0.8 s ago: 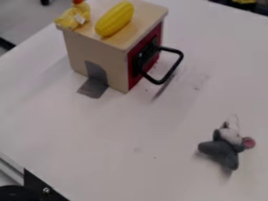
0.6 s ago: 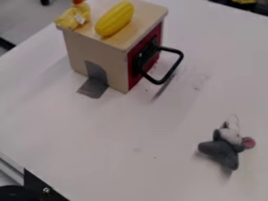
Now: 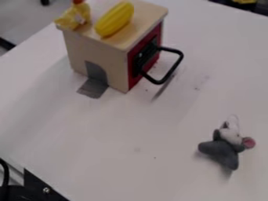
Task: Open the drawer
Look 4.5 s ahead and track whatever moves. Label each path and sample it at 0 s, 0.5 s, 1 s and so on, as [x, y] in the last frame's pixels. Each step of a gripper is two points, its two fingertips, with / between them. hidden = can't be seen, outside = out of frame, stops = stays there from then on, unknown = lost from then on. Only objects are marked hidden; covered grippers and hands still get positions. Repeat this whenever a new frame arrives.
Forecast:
wooden drawer with red front and black handle: [121, 49] [121, 49] [121, 49] [121, 49] [121, 49] [125, 50] [130, 52] [141, 56] [155, 61] [165, 63]
black robot gripper: outside outside [169, 36]/[198, 50] [166, 64]/[193, 79] [163, 77]/[186, 92] [166, 85]/[180, 95] [173, 90]/[181, 95] [185, 95]/[193, 101] [201, 100]/[209, 105] [213, 92]/[224, 99]

